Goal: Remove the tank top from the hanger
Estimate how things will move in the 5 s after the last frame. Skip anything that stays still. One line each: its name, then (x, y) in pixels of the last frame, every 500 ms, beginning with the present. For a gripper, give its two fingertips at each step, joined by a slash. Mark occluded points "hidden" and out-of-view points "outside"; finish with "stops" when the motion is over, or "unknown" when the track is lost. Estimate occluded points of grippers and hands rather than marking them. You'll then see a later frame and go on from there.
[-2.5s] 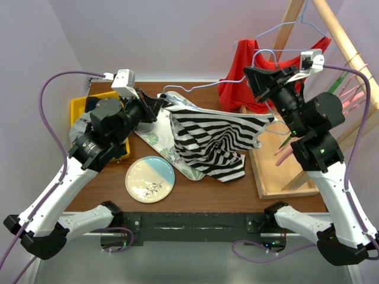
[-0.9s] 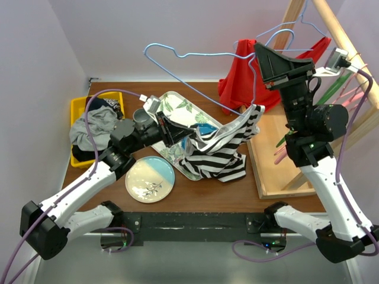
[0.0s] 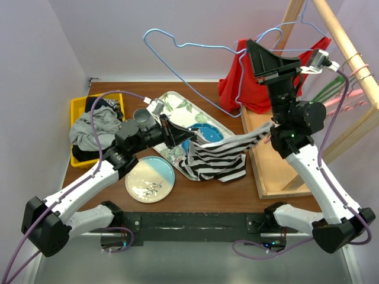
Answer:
black and white striped tank top: (218, 156) (206, 145) (132, 109) (113, 117) (105, 132) (103, 134) (100, 131) (99, 127) (98, 123) (96, 122) (94, 122)
light blue wire hanger: (212, 67) (215, 71) (220, 78) (219, 89) (216, 100) (219, 105) (222, 107) stops
green plastic hanger: (321, 99) (318, 96) (318, 91) (318, 93) stops
robot's left gripper: (193, 133)/(193, 133) (181, 104)/(181, 104) (100, 15)/(100, 15) (56, 45)/(56, 45) (97, 114)/(103, 111) (86, 109)/(107, 99) (105, 138)/(122, 132) (115, 135)/(115, 135) (104, 108)/(104, 108) (94, 104)/(94, 104) (103, 123)/(107, 120)
robot's right gripper: (249, 40)/(249, 40) (254, 42)/(254, 42) (259, 47)/(259, 47) (251, 55)/(251, 55) (239, 70)/(239, 70) (242, 74)/(242, 74) (245, 78)/(245, 78) stops

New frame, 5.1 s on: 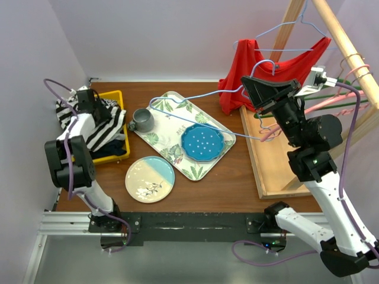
black and white striped tank top: (94, 122) (95, 122) (95, 122) (97, 123) (101, 124) (103, 124) (101, 124) (98, 124) (97, 123) stops
light blue wire hanger: (222, 107) (222, 107) (224, 106) (226, 107) (228, 109) (231, 111) (237, 113) stops
robot's left gripper: (97, 122)/(107, 116) (66, 118)/(83, 107) (61, 116)/(77, 107) (75, 112)/(75, 112) (88, 103)/(88, 103) (106, 122)/(108, 121) (96, 107)/(112, 103) (115, 113)/(128, 113) (118, 117)/(118, 117) (85, 117)/(85, 117) (93, 127)/(101, 125)
robot's right gripper: (244, 76)/(244, 76) (244, 77)/(244, 77) (246, 75)/(246, 75) (245, 75)/(245, 75) (248, 77)/(248, 77) (254, 81)/(254, 81) (261, 82)/(261, 82) stops

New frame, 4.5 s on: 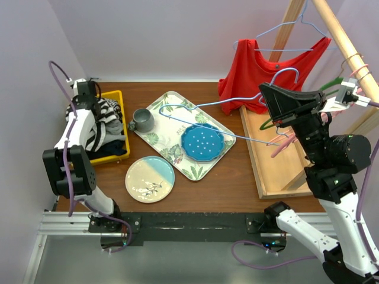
light blue wire hanger: (237, 113) (239, 114) (237, 114) (231, 119) (225, 124) (223, 126) (222, 123) (221, 111) (222, 89) (250, 77) (278, 60)
pink plastic hanger: (327, 112) (327, 112) (327, 112) (326, 110) (325, 108) (324, 108) stops
robot's left gripper: (86, 118)/(86, 118) (93, 127)/(102, 124) (80, 103)/(100, 97) (124, 97)/(139, 106) (161, 120)/(164, 136) (170, 135)/(171, 145) (171, 142)/(171, 142) (165, 137)/(165, 137) (175, 113)/(175, 113) (198, 100)/(198, 100) (218, 83)/(219, 83)
robot's right gripper: (261, 82)/(261, 82) (262, 83)/(262, 83) (259, 84)/(259, 84) (230, 95)/(230, 95) (222, 99)/(222, 99) (223, 99)/(223, 99) (222, 100)/(223, 99) (242, 94)/(261, 76) (254, 100)/(271, 79) (225, 151)/(230, 129) (232, 168)/(237, 143)

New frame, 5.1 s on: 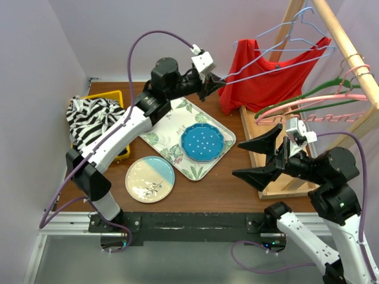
light blue wire hanger: (284, 56) (309, 58) (314, 66) (313, 73) (312, 71) stops
robot's left gripper: (225, 83)/(225, 83) (250, 82)/(250, 82) (256, 88)/(256, 89) (236, 89)/(248, 105) (194, 104)/(211, 120) (166, 124)/(183, 141) (161, 132)/(179, 148) (162, 133)/(179, 149) (166, 136)/(182, 152) stops
robot's right gripper: (232, 168)/(237, 144) (235, 169)/(240, 144) (237, 167)/(243, 141) (237, 152)/(247, 130) (238, 80)/(257, 75) (229, 47)/(252, 52) (246, 29)/(268, 38) (248, 33)/(267, 43) (256, 31)/(272, 41) (260, 32)/(267, 37) (266, 37)/(266, 37)

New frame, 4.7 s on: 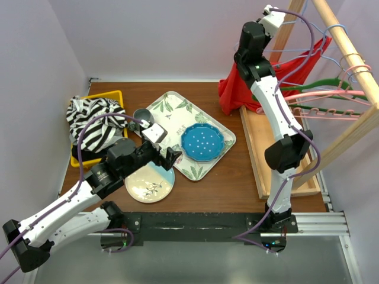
red tank top: (262, 78) (265, 75) (266, 73) (266, 71) (263, 72) (258, 79) (248, 79) (231, 87) (215, 102) (209, 113) (210, 113)
light blue wire hanger: (290, 35) (287, 28) (287, 25) (285, 23) (275, 28) (271, 39) (255, 44) (229, 58) (212, 74) (205, 87) (206, 88)
robot's left gripper: (164, 136)/(181, 152) (164, 136)/(181, 152) (163, 136)/(180, 152) (162, 137)/(180, 152) (156, 133)/(175, 147) (151, 130)/(171, 143) (151, 130)/(171, 143) (156, 128)/(175, 141) (159, 88)/(180, 98) (175, 82)/(189, 91) (174, 77)/(185, 83)
robot's right gripper: (262, 34)/(265, 35) (268, 36)/(268, 36) (268, 34)/(268, 34) (266, 31)/(266, 31) (257, 39)/(257, 39) (256, 51)/(256, 51) (263, 60)/(263, 60) (223, 77)/(223, 77) (224, 98)/(224, 98) (219, 114)/(219, 114) (222, 117)/(222, 117)

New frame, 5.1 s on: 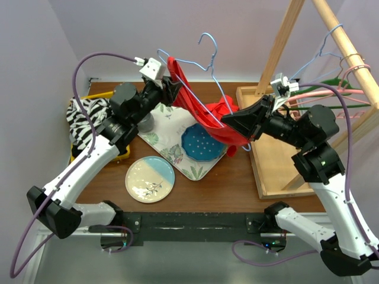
red tank top: (210, 112) (205, 111) (202, 110) (206, 109) (217, 106) (221, 109) (219, 113) (215, 122) (204, 133) (182, 143) (159, 153)
light blue wire hanger: (207, 88) (206, 92) (205, 90) (212, 55) (234, 8) (246, 2) (244, 2) (247, 6) (255, 11) (263, 17) (272, 23)
robot's left gripper: (177, 79)/(182, 81) (158, 61)/(158, 61) (152, 59)/(152, 59) (163, 83)/(163, 83) (192, 96)/(192, 96) (190, 116)/(190, 116) (184, 129)/(184, 129) (184, 123)/(184, 123) (166, 119)/(166, 119) (111, 79)/(111, 79) (116, 76)/(116, 76)
robot's right gripper: (222, 117)/(222, 117) (223, 119)/(223, 119) (222, 119)/(222, 118) (225, 95)/(225, 95) (237, 41)/(237, 41) (237, 38)/(237, 38) (243, 32)/(243, 32) (231, 33)/(231, 33) (243, 30)/(243, 30) (261, 39)/(261, 39) (261, 45)/(261, 45)

